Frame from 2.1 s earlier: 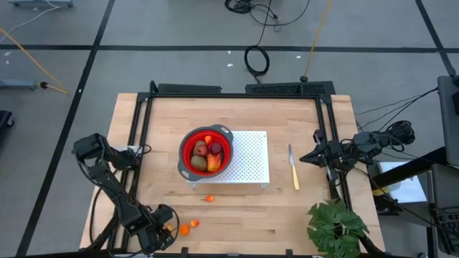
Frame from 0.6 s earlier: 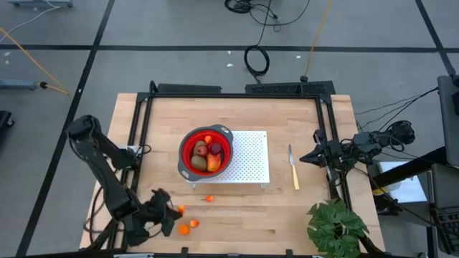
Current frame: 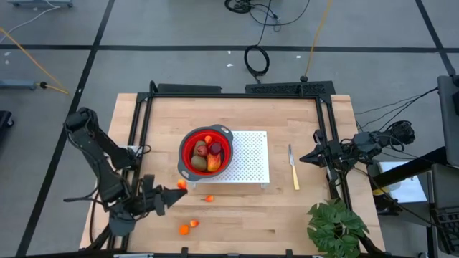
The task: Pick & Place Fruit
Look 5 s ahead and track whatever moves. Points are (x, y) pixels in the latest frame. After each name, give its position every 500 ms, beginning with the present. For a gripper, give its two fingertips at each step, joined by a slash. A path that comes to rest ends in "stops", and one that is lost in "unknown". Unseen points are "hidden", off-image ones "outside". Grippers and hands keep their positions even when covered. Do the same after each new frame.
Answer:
orange-yellow cherry: (182, 184) (188, 180) (197, 176) (202, 170) (200, 160) (198, 149) (196, 138) (198, 134) (202, 134) stops
robot's left gripper: (188, 191)/(188, 191) (195, 185)/(195, 185) (203, 182)/(203, 182) (208, 179)/(208, 179) (218, 166)/(218, 166) (218, 155)/(218, 155) (195, 141)/(195, 141) (201, 141)/(201, 141) (200, 141)/(200, 141) (199, 139)/(202, 142) (201, 133)/(202, 134)

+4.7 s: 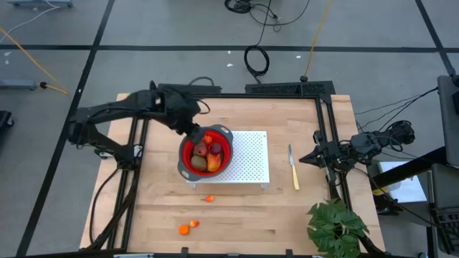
robot's left gripper: (199, 132)/(202, 135) (201, 147)/(201, 147) (197, 182)/(197, 182) (189, 226)/(189, 226) (185, 239)/(186, 239) (180, 236)/(191, 238) (175, 229)/(189, 233) (176, 226)/(188, 231) (178, 226)/(187, 230) (183, 232)/(191, 236) (208, 235)/(213, 239)

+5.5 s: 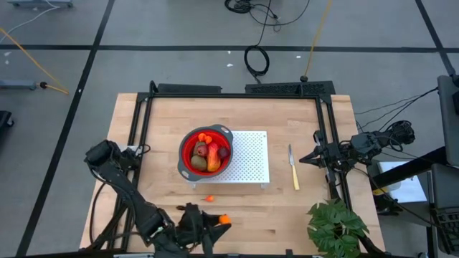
small orange: (224, 220) (229, 235) (227, 244) (229, 206) (230, 163) (240, 167) (245, 170) (224, 152) hidden hidden hidden
robot's left gripper: (228, 217)/(232, 224) (236, 234)/(233, 247) (233, 250)/outside (234, 194)/(232, 207) (232, 155)/(230, 160) (251, 175)/(253, 181) (251, 171)/(255, 176) (224, 149)/(229, 153) (195, 143)/(201, 146) (208, 132)/(213, 136) (214, 135)/(219, 139)

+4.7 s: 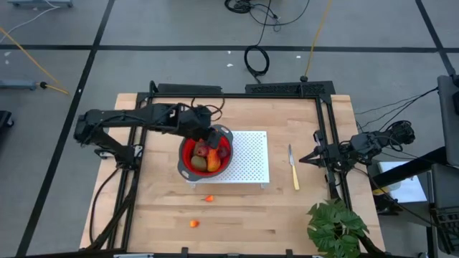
robot's left gripper: (212, 133)/(218, 136) (213, 136)/(219, 139) (211, 138)/(217, 142) (211, 139)/(217, 142) (208, 134)/(216, 139) (216, 147)/(218, 149) (214, 180)/(214, 180) (210, 220)/(210, 220) (198, 243)/(199, 243) (196, 234)/(196, 234) (193, 229)/(199, 231)

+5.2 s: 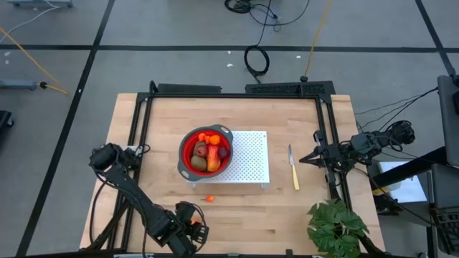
red-orange cherry: (194, 224) (196, 223) (196, 223) hidden hidden hidden hidden (210, 207) (212, 192) (217, 175) (221, 173)
robot's left gripper: (190, 225)/(199, 228) (194, 217)/(201, 225) (192, 219)/(197, 226) (191, 218)/(196, 225) (190, 218)/(194, 224) (192, 223)/(195, 226) (207, 225)/(209, 228) (212, 208)/(214, 213) (216, 193)/(217, 198) (219, 173)/(219, 174) (223, 173)/(222, 174)

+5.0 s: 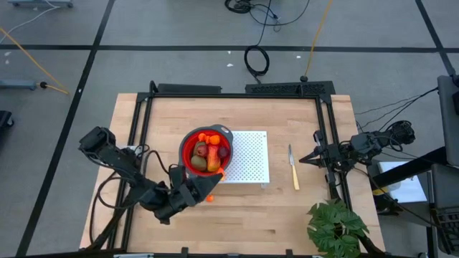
red-orange cherry: (221, 173) (233, 181) (231, 163) (207, 140) (196, 136) (194, 138) hidden (191, 150) stops
robot's left gripper: (223, 173)/(222, 174) (235, 182)/(236, 185) (237, 164)/(239, 166) (216, 145)/(218, 147) (198, 137)/(201, 139) (192, 140)/(196, 142) (192, 145)/(196, 147) (189, 143)/(196, 146) (199, 152)/(202, 153) (213, 183)/(213, 183) (214, 209)/(214, 209)

